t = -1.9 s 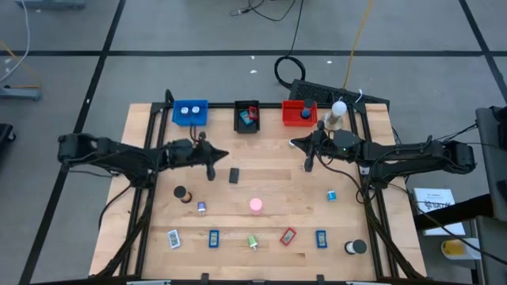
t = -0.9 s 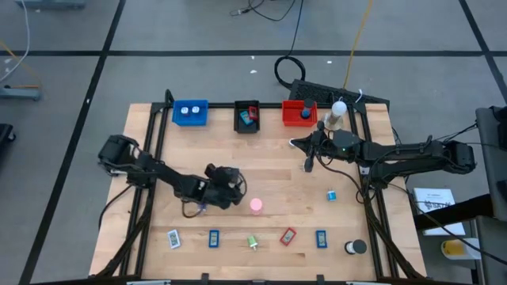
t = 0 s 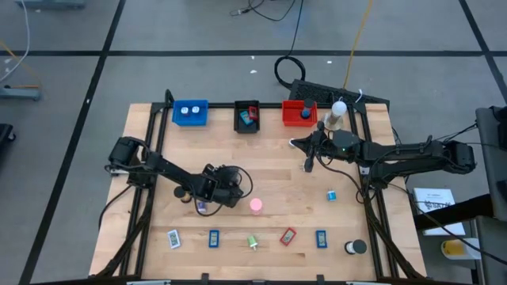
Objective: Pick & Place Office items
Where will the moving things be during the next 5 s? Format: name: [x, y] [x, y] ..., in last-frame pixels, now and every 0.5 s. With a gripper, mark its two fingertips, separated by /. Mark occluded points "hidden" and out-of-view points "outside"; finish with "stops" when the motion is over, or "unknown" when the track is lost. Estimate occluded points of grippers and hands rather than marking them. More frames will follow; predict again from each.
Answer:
robot's left gripper: [227, 172]/[235, 179] [225, 157]/[231, 162] [236, 116]/[241, 120] [243, 113]/[248, 117] [241, 110]/[247, 114] [239, 107]/[248, 113] [244, 130]/[244, 131] [241, 160]/[241, 161] [239, 168]/[239, 170] stops
robot's right gripper: [291, 141]/[291, 141] [291, 141]/[291, 141] [291, 140]/[291, 140] [291, 140]/[291, 140] [291, 140]/[291, 140] [291, 140]/[291, 140] [291, 139]/[291, 138] [288, 148]/[288, 148] [303, 156]/[304, 153] [309, 167]/[312, 157] [307, 172]/[308, 159]

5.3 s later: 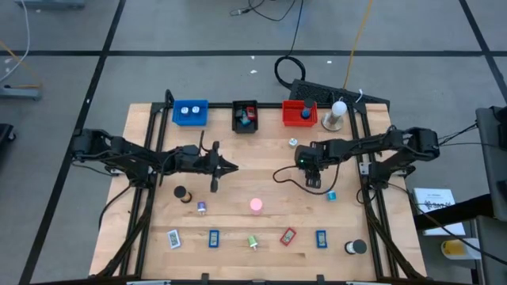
small purple and white bottle: hidden hidden hidden hidden [268, 168] [268, 168] [267, 170] [263, 171] [244, 169] hidden hidden
robot's left gripper: [239, 167]/[239, 169] [239, 167]/[239, 169] [238, 168]/[238, 170] [238, 168]/[238, 170] [239, 160]/[240, 164] [257, 159]/[258, 177] [267, 161]/[268, 176] [268, 167]/[268, 174] [250, 159]/[251, 166] [205, 137]/[209, 141] [181, 112]/[187, 114]
robot's right gripper: [306, 173]/[307, 164] [306, 173]/[308, 163] [304, 171]/[305, 166] [298, 171]/[299, 166] [269, 169]/[269, 163] [268, 172]/[268, 166] [268, 174]/[267, 167] [268, 175]/[267, 169] [269, 175]/[269, 161] [273, 169]/[274, 160] [272, 166]/[273, 162]

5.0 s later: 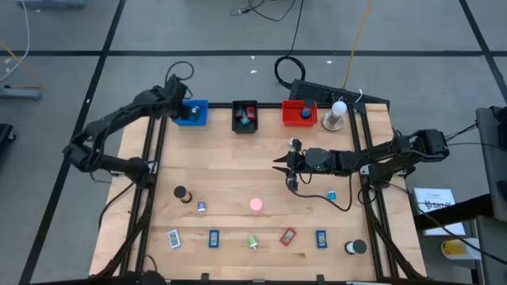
robot's left gripper: [181, 112]/[187, 114] [179, 111]/[185, 112] [179, 114]/[185, 114] [180, 117]/[186, 117] [182, 117]/[188, 118] [182, 118]/[189, 118] [180, 115]/[187, 116] [188, 113]/[194, 114] [193, 117]/[193, 117] [186, 117]/[186, 117] [188, 109]/[189, 110]

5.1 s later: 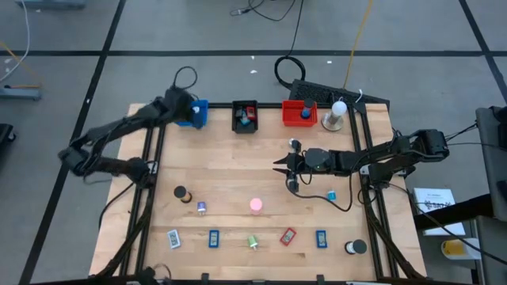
pink-capped bottle: [256, 206] [256, 206] [256, 206] [256, 206] [256, 206] [256, 206] [256, 206] [261, 194] [282, 144] [289, 105] [289, 101]
robot's left gripper: [195, 112]/[195, 112] [217, 140]/[217, 140] [220, 150]/[220, 150] stops
robot's right gripper: [272, 168]/[273, 163] [272, 169]/[273, 166] [276, 180]/[276, 177] [269, 206]/[270, 193] [259, 217]/[259, 195] [253, 218]/[252, 197] [253, 214]/[253, 199] [254, 207]/[254, 196] [282, 135]/[289, 125] [288, 97]/[296, 92] [283, 101]/[291, 96]

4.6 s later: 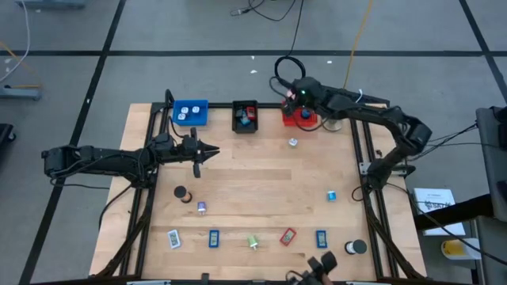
pink-capped bottle: [291, 97] [289, 102] [290, 104] [292, 106] stops
robot's right gripper: [286, 97]/[293, 92] [283, 100]/[290, 95] [286, 101]/[293, 97] [286, 103]/[293, 99] [286, 104]/[293, 99] [285, 104]/[294, 99] [286, 99]/[295, 93] [292, 112]/[295, 109] [293, 133]/[293, 133] [291, 129]/[291, 129] [291, 129]/[291, 129]

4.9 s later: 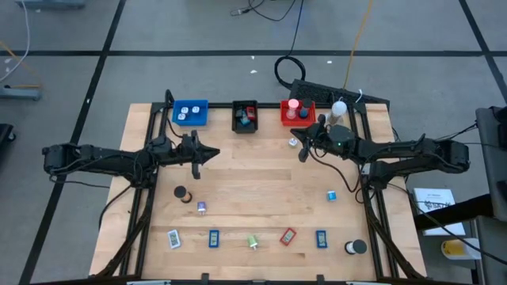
robot's left gripper: [220, 151]/[220, 152] [224, 164]/[224, 165] [231, 180]/[231, 180] [230, 194]/[230, 195] [219, 216]/[218, 223] [214, 232]/[213, 242] [212, 242]/[206, 257] [210, 250]/[209, 251] [224, 235]/[224, 235] [233, 219]/[231, 225] [228, 215]/[219, 230]

